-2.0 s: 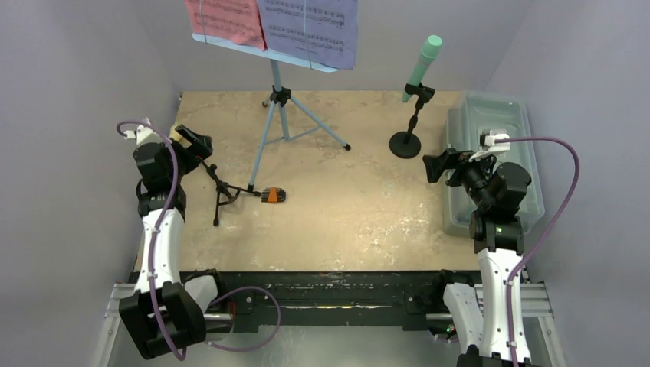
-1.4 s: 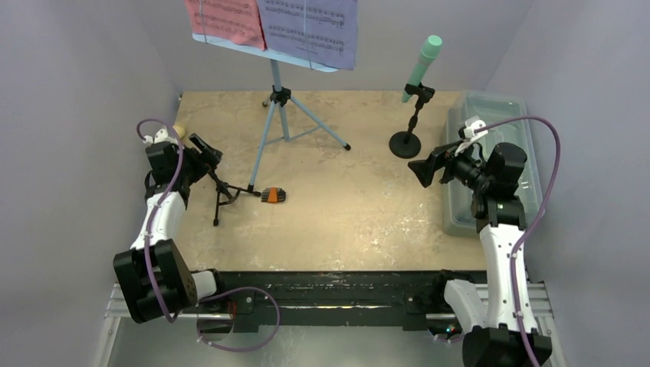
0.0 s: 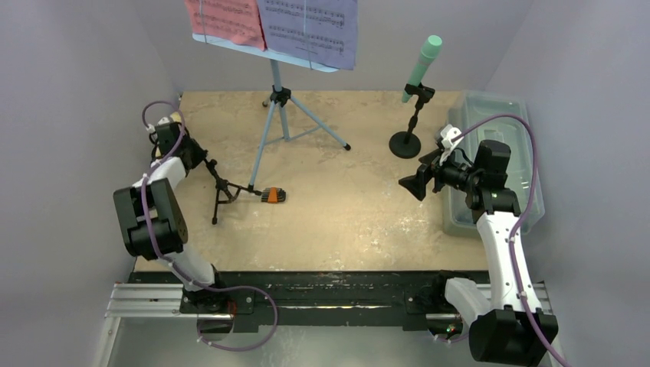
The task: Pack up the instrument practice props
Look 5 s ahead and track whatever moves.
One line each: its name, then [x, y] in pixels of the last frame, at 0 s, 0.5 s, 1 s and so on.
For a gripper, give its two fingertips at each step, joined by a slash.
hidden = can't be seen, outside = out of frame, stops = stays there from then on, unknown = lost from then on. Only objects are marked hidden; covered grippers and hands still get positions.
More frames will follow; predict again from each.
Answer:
cream yellow microphone: [166, 138] [164, 86] [204, 99] [244, 112] [308, 139] [334, 146] [342, 148] [346, 152] [345, 157] [317, 165] [309, 163]
black tripod microphone stand with shock mount: [205, 172] [203, 151] [223, 169] [250, 175] [310, 185] [334, 186] [342, 186] [346, 188] [347, 190] [331, 194] [327, 193]
robot's left gripper: [204, 154]/[205, 153] [208, 127]/[210, 126] [234, 149]/[235, 149] [262, 164]/[263, 165] [328, 188]/[329, 190] [357, 187]/[358, 189] [365, 192]/[366, 194] [372, 194]/[372, 196] [369, 192]/[370, 194] [346, 197]/[348, 199] [331, 205]/[337, 215]
robot's right gripper: [400, 180]/[419, 159] [399, 181]/[419, 160] [398, 183]/[416, 161] [397, 187]/[413, 163] [394, 196]/[405, 168] [392, 200]/[401, 171] [388, 202]/[393, 175] stops

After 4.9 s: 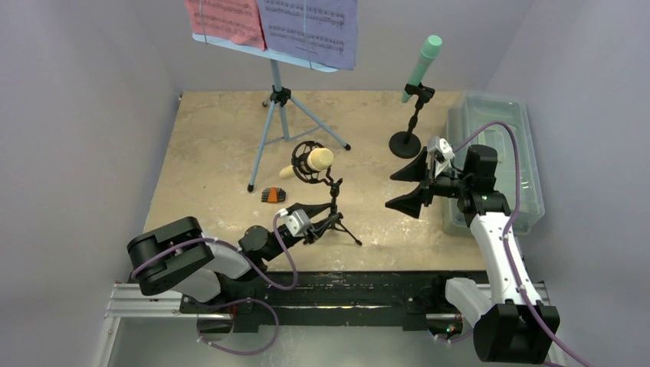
cream yellow microphone: [309, 163] [309, 163] [309, 163] [309, 163] [309, 163] [308, 163] [310, 163] [315, 162] [331, 155] [328, 150] [326, 146]
robot's left gripper: [333, 204]/[338, 213] [317, 193]/[332, 213] [320, 209]/[331, 243] [282, 170]/[299, 213] [313, 149]/[327, 186] [308, 138]/[322, 167] [317, 146]/[326, 168] [325, 148]/[331, 166] [345, 135]/[351, 154] [347, 128]/[352, 149] [342, 121]/[348, 145]

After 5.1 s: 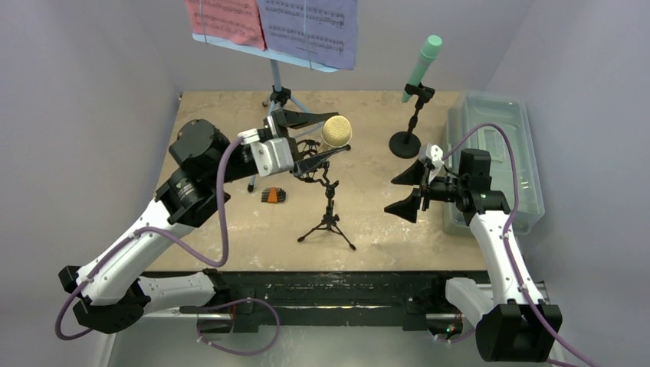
cream yellow microphone: [325, 145] [309, 118] [278, 109] [254, 128] [234, 154] [227, 168] [223, 179] [222, 188] [230, 185] [236, 182] [239, 182]
robot's left gripper: [340, 118]/[346, 142] [313, 88]/[325, 112] [266, 72]/[287, 82] [236, 104]/[256, 109] [222, 132]/[240, 135] [207, 146]/[223, 146] [204, 150]/[219, 148] [203, 160]/[217, 157] [217, 162]/[229, 159] [228, 161]/[239, 157] [226, 159]/[245, 153]

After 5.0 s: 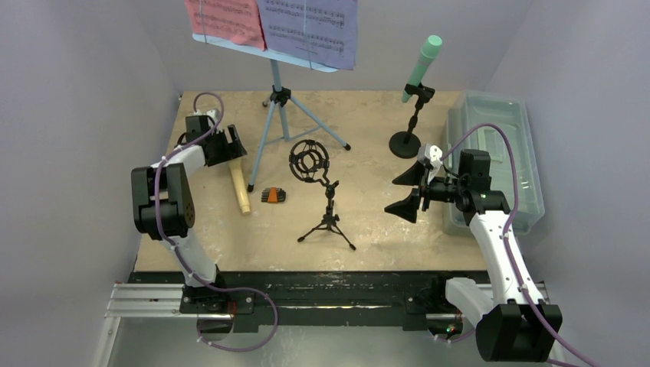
robot's left gripper: [226, 159]/[245, 152] [220, 152]/[242, 146] [213, 154]/[239, 146] [222, 166]/[246, 161] [249, 185]/[273, 185] [270, 194]/[292, 200] [285, 207]/[307, 216] [306, 214]/[324, 231] [312, 202]/[328, 222] [321, 196]/[333, 216] [333, 194]/[338, 201]

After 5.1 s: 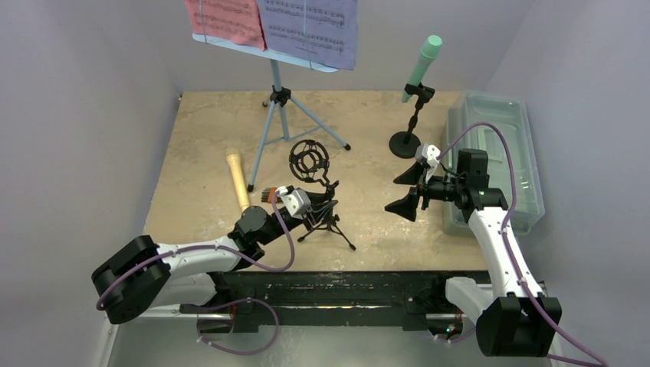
black tripod microphone stand with shock mount: [323, 194] [326, 194] [333, 198] [335, 199] stops
robot's left gripper: [335, 195]/[337, 199] [339, 197]/[340, 199] [346, 193]/[347, 193] [346, 186]/[348, 186] [346, 187]/[348, 187] [346, 187]/[350, 188] [336, 189]/[359, 199] [323, 199]/[343, 221] [318, 196]/[334, 217] [324, 195]/[337, 219] [327, 191]/[340, 216]

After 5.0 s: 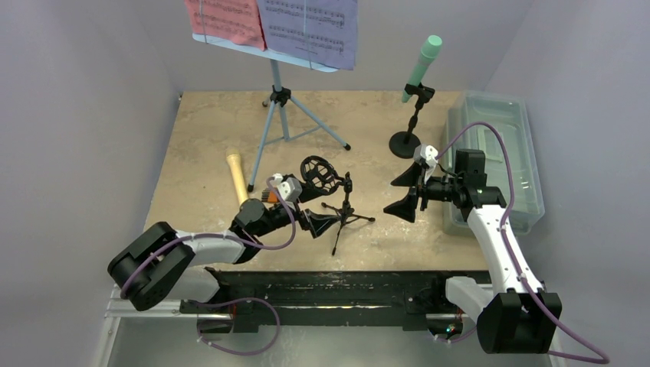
black tripod microphone stand with shock mount: [337, 202] [337, 202] [338, 201] [339, 199] [336, 203] [331, 208] [332, 218] [334, 219] [336, 219] stops
robot's left gripper: [327, 191]/[340, 216] [331, 188]/[343, 214] [339, 185]/[348, 208] [352, 190]/[354, 198] [346, 188]/[347, 190] [345, 193]/[346, 194] [345, 204]/[346, 204] [347, 204]/[349, 205] [350, 202]/[352, 203] [348, 197]/[350, 197] [349, 197]/[351, 197]
robot's right gripper: [384, 209]/[391, 183] [384, 209]/[391, 183] [384, 209]/[391, 183] [384, 209]/[391, 183] [383, 210]/[390, 184] [373, 214]/[376, 191] [368, 207]/[371, 192] [364, 202]/[368, 193] [360, 203]/[363, 197] [354, 208]/[356, 204] [352, 209]/[353, 207]

